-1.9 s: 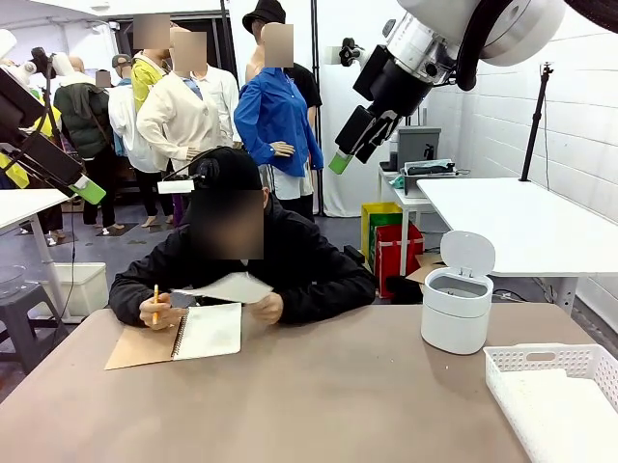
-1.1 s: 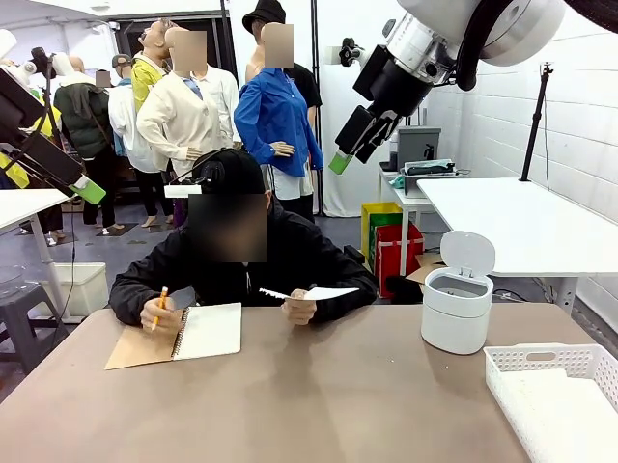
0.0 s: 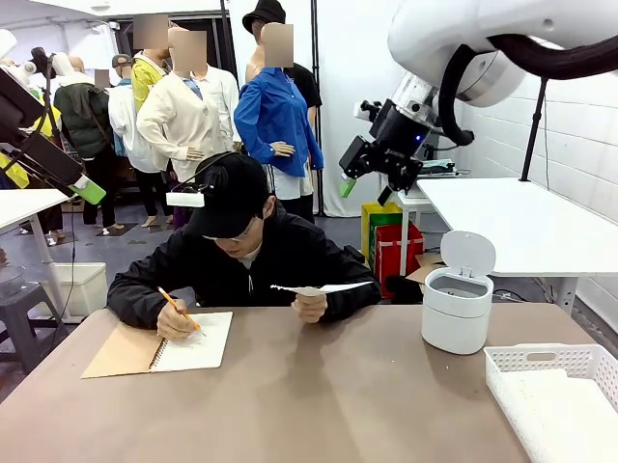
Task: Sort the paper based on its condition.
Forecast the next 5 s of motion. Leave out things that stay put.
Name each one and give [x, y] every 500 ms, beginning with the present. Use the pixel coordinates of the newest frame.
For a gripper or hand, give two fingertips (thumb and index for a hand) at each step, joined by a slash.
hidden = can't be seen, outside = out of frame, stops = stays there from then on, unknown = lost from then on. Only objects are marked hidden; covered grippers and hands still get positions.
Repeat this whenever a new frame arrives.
white torn notebook sheet: [323, 287] [324, 289] [324, 289] [324, 288] [325, 287] [326, 287] [326, 287] [326, 286] [325, 283] [321, 279] [342, 260]
orange pencil: [182, 312] [185, 317] [187, 317] [195, 314] [198, 313] [199, 307] [200, 304] [198, 301] [195, 306] [192, 308] [191, 309]
hand on the left: [187, 318]/[193, 330] [192, 321]/[195, 332] [194, 321]/[197, 331] [202, 320]/[204, 330] [206, 318]/[207, 328] [209, 313]/[207, 322] [209, 309]/[207, 319] [209, 308]/[207, 317] [205, 311]/[205, 321] stops
robot's right gripper: [378, 205]/[342, 196] [385, 228]/[347, 210] [388, 230]/[349, 214] [388, 268]/[351, 249] [366, 285]/[333, 257] [361, 295]/[330, 264] [359, 302]/[328, 270] [343, 299]/[328, 282] [334, 290]/[334, 290] [333, 287]/[333, 287] [334, 254]/[334, 253]

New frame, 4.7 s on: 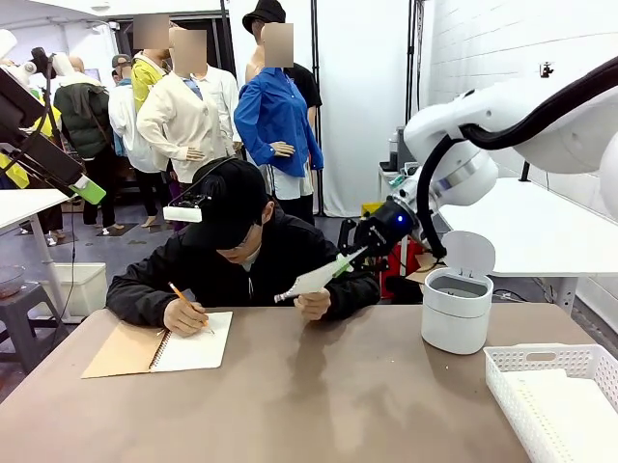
white torn notebook sheet: [320, 277] [356, 249] [393, 221] [413, 205] [429, 193] [470, 226] [518, 272] [566, 317] [572, 352] [569, 366] [566, 380]
robot's right gripper: [331, 275]/[330, 275] [342, 238]/[342, 238] [393, 203]/[393, 203] [431, 179]/[431, 179] [432, 178]/[432, 178] [453, 190]/[453, 190] [528, 237]/[527, 237] [563, 301]/[563, 300] [571, 340]/[570, 340] [572, 337]/[571, 337] [564, 364]/[564, 364]

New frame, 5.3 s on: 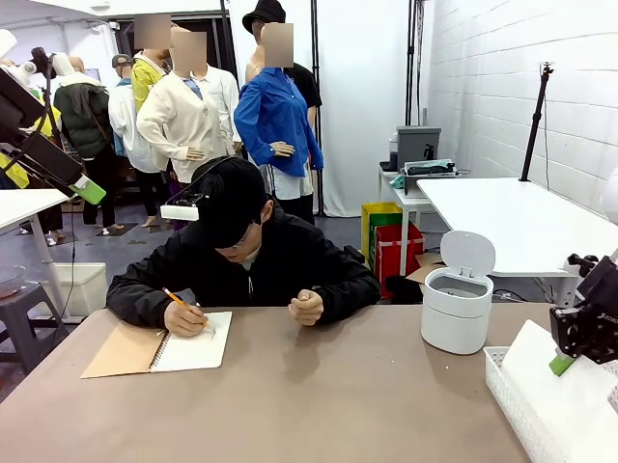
white torn notebook sheet: [564, 388] [565, 394] [568, 398] [573, 409] [573, 419] stops
orange pencil: [188, 311] [191, 309] [193, 308] [161, 320] [133, 333] [130, 336] [131, 337] [131, 336] [132, 336] [135, 337] [137, 337]
hand on the left: [201, 314]/[204, 322] [205, 313]/[206, 321] [208, 313]/[209, 320] [174, 323]/[171, 331] [141, 336]/[137, 345] [137, 340]/[135, 350] [139, 340]/[137, 350] [140, 339]/[138, 350] [141, 339]/[139, 351] [143, 342]/[141, 353] [145, 342]/[144, 355]
hand on the right: [303, 292]/[294, 301] [303, 292]/[294, 301] [303, 292]/[294, 301] [279, 305]/[272, 316] [218, 335]/[214, 352] [187, 350]/[187, 370] [186, 351]/[187, 370] [187, 349]/[186, 368] [190, 343]/[186, 362] [192, 339]/[186, 351] [192, 340]/[185, 352]
robot's right gripper: [557, 373]/[556, 373] [569, 386]/[568, 386] [600, 396]/[574, 385] outside/[581, 395] outside outside outside outside/[606, 400] [527, 338]/[507, 369] [421, 277]/[397, 296] [372, 213]/[345, 224]

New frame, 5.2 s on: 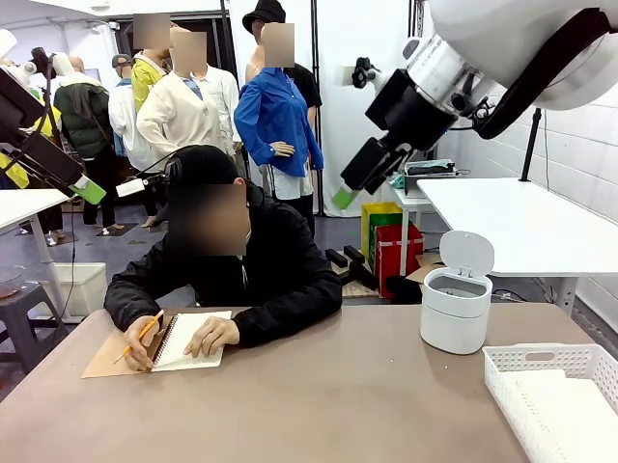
white notebook sheet with pencil marks: [195, 338] [195, 338] [196, 337] [196, 337] [195, 338] [195, 339] [194, 336] [194, 334] [193, 332] [193, 323] [219, 311]
orange pencil: [138, 337] [137, 336] [142, 337] [150, 336] [157, 334] [170, 315] [148, 333] [134, 344] stops
hand on the left: [146, 342]/[145, 356] [146, 342]/[145, 355] [153, 342]/[151, 354] [164, 341]/[161, 353] [174, 339]/[172, 353] [188, 322]/[180, 328] [161, 338]/[160, 348] [143, 348]/[147, 361] stops
hand on the right: [192, 340]/[185, 353] [193, 341]/[187, 355] [194, 336]/[185, 347] [197, 327]/[186, 336] [201, 318]/[189, 327] [202, 313]/[198, 326] [208, 319]/[200, 335] [211, 321]/[201, 339] [213, 313]/[203, 328] [219, 305]/[209, 318] [241, 303]/[230, 318]
robot's right gripper: [364, 188]/[336, 200] [360, 173]/[331, 186] [360, 175]/[331, 189] [359, 189]/[328, 203] [355, 185]/[322, 197] [355, 183]/[322, 195] [355, 183]/[321, 195] [336, 165]/[300, 171] stops

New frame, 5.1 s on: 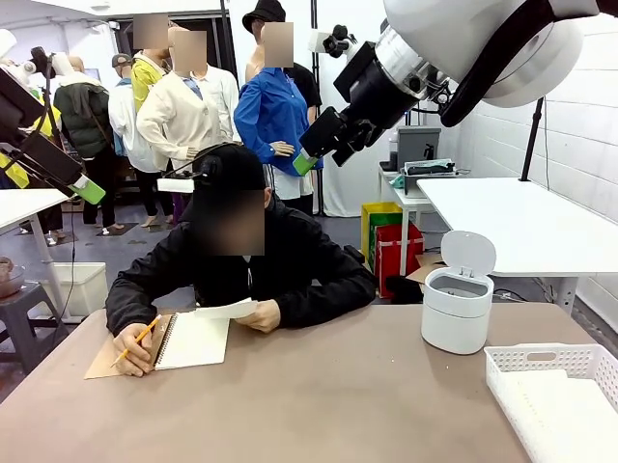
white notebook sheet with pencil marks: [225, 310] [221, 309] [246, 302] [272, 296] [297, 293] [314, 289] stops
orange pencil: [135, 341] [184, 309] [173, 305] [161, 301] [157, 300] [159, 302] [163, 303] [164, 303] [167, 305] [175, 309] [183, 313]
hand on the left: [147, 345]/[148, 359] [196, 308]/[207, 320] [184, 304]/[192, 313] [172, 300]/[178, 306] [168, 298]/[173, 303] [171, 299]/[175, 305] [174, 299]/[179, 306] [175, 299]/[180, 306] [178, 302]/[183, 310] [184, 310]/[187, 319] [190, 318]/[192, 329]
hand on the right: [246, 303]/[235, 318] [243, 304]/[233, 314] [263, 299]/[252, 309] [282, 293]/[271, 303] [296, 292]/[284, 301] [304, 291]/[292, 300] stops
robot's right gripper: [334, 164]/[299, 170] [334, 164]/[299, 170] [334, 164]/[299, 170] [334, 164]/[299, 170] [334, 164]/[299, 170] [334, 164]/[299, 170] [333, 172]/[296, 176] [339, 193]/[301, 194] [363, 256]/[327, 251] [362, 267]/[325, 257] [365, 282]/[324, 268]

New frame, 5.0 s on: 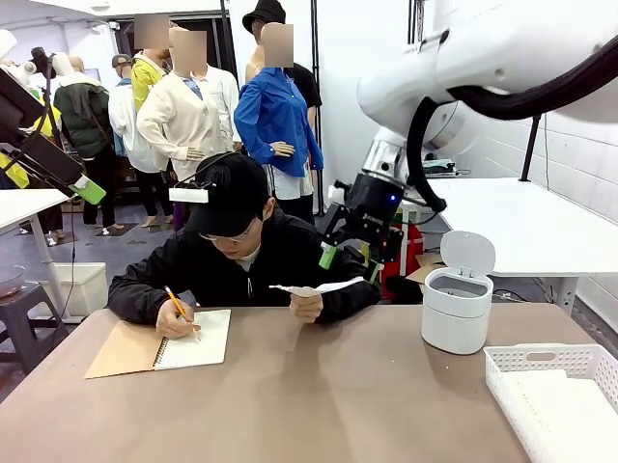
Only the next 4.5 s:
white notebook sheet with pencil marks: [316, 287] [318, 287] [318, 287] [318, 286] [318, 285] [319, 284] [322, 274] [334, 238] [366, 190] [394, 166]
robot's right gripper: [365, 282]/[324, 268] [364, 289]/[325, 269] [361, 307]/[323, 282] [344, 313]/[314, 281] [328, 306]/[312, 286] [321, 297]/[319, 294] [320, 285]/[320, 285] [325, 224]/[324, 224] [363, 183]/[363, 182] [410, 148]/[410, 148]

